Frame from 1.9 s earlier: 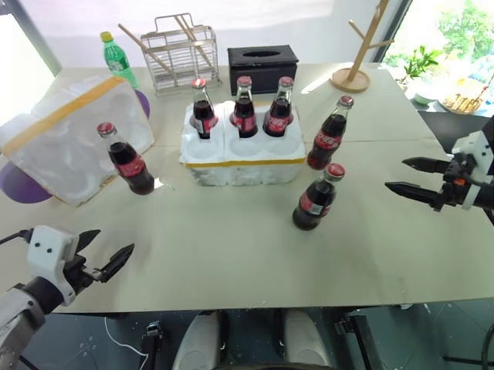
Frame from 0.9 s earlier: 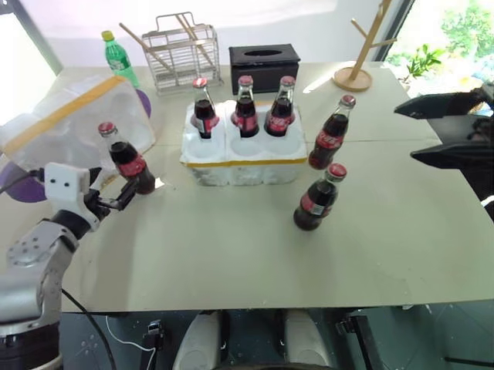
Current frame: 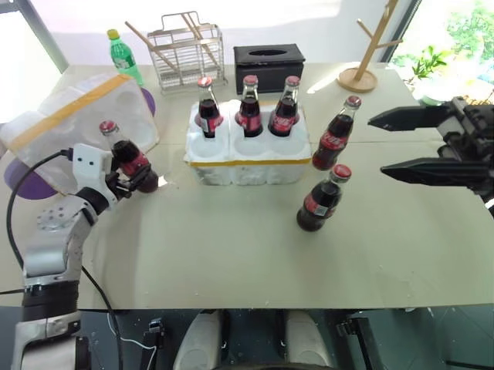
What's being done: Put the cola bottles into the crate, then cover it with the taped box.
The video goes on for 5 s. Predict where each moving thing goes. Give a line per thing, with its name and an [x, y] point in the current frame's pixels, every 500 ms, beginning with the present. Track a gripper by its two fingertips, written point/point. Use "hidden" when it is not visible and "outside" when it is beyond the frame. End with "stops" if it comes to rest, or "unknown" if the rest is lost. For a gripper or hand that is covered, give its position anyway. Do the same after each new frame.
glass cola bottle: [130, 160] [144, 113] [183, 99] [204, 127] [203, 134] [203, 138] stops
glass cola bottle: [318, 200] [318, 200] [318, 200] [318, 200] [318, 200] [318, 200] [318, 200] [320, 195] [326, 190] [291, 167] [257, 144]
left gripper: [122, 155]/[151, 165] [142, 113]/[169, 129] [185, 99]/[203, 120] [201, 119]/[216, 141] [186, 113]/[206, 134] [172, 106]/[194, 129] [211, 165]/[221, 202] [222, 173]/[230, 212] [225, 169]/[234, 207] [209, 156]/[224, 192] [194, 143]/[214, 176]
right gripper: [367, 123]/[380, 170] [381, 119]/[383, 158] [393, 118]/[386, 152] [396, 123]/[384, 154] [396, 129]/[383, 158] [400, 144]/[384, 169] [356, 192]/[343, 216] [333, 195]/[316, 215] [322, 190]/[299, 203] [287, 167]/[267, 181] [253, 144]/[235, 160]

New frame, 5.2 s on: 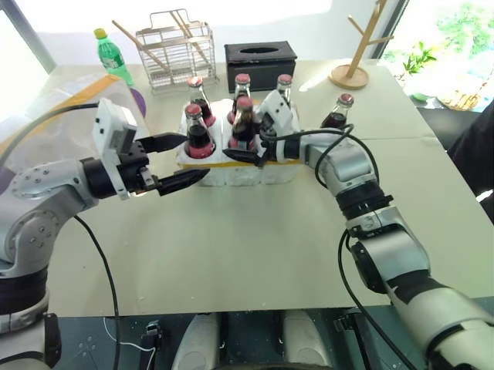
glass cola bottle: [330, 136] [330, 136] [330, 136] [330, 136] [339, 113] [326, 85] [287, 131] [283, 136] stops
taped foam box with purple handles: [76, 140] [76, 140] [76, 140] [76, 140] [76, 140] [76, 140] [76, 140] [75, 139] [74, 139] [73, 139] [69, 131]
left gripper: [188, 138]/[210, 170] [203, 139]/[223, 172] [220, 141]/[237, 174] [222, 142]/[238, 176] [219, 142]/[236, 176] [217, 142]/[235, 175] [205, 146]/[223, 178] [165, 156]/[181, 185] [112, 167]/[119, 188] [58, 179]/[57, 191] [37, 177]/[34, 185]
right gripper: [239, 134]/[222, 151] [287, 130]/[265, 144] [344, 129]/[316, 138] [339, 128]/[313, 138] [343, 105]/[317, 115] [322, 81]/[297, 93] [293, 124]/[275, 141] [311, 123]/[293, 147] [315, 121]/[303, 151] [319, 119]/[313, 156] [323, 124]/[320, 164]

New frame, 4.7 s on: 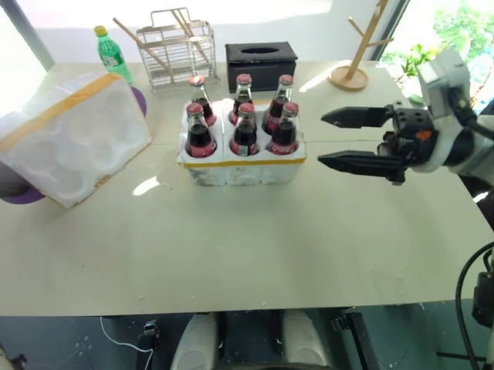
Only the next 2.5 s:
taped foam box with purple handles: [73, 139] [66, 123] [76, 84] [170, 41] [251, 91] [249, 108]
left gripper: [37, 183]/[32, 193] [35, 169]/[32, 177] [40, 125]/[38, 134] [99, 52]/[99, 62] [168, 79]/[168, 91] [176, 114]/[174, 140]
right gripper: [321, 118]/[317, 158] [326, 128]/[322, 168] [333, 137]/[329, 175] [347, 136]/[339, 173] [359, 137]/[349, 171] [366, 132]/[353, 165]

